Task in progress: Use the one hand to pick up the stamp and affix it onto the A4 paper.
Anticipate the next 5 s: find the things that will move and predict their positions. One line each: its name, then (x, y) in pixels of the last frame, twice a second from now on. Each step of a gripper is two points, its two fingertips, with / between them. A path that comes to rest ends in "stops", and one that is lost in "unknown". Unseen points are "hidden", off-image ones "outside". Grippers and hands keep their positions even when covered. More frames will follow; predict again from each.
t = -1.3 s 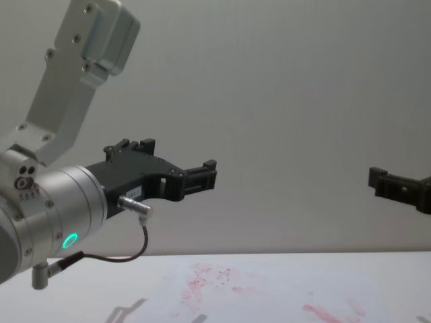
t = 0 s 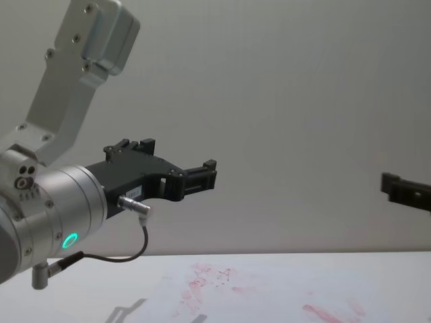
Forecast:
wooden stamp: hidden hidden hidden hidden hidden hidden hidden hidden (414, 275) (336, 275) (302, 308)
right gripper: (386, 182)/(430, 164) (417, 210)/(430, 190) outside outside outside outside outside outside (392, 272)/(413, 266) (317, 273)/(338, 266) (285, 307)/(305, 301)

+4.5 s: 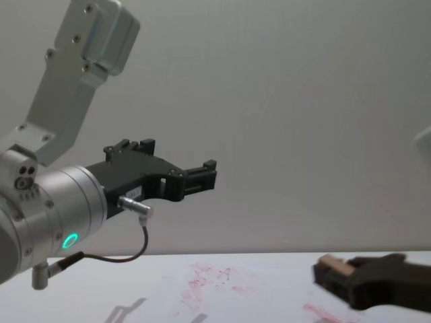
wooden stamp: (336, 275) (302, 308) (297, 319) (287, 296) (312, 235) hidden hidden hidden hidden hidden hidden
right gripper: (317, 273)/(338, 266) (285, 307)/(305, 301) (279, 320)/(300, 312) (270, 295)/(291, 287) (294, 230)/(314, 225) outside outside outside outside outside outside

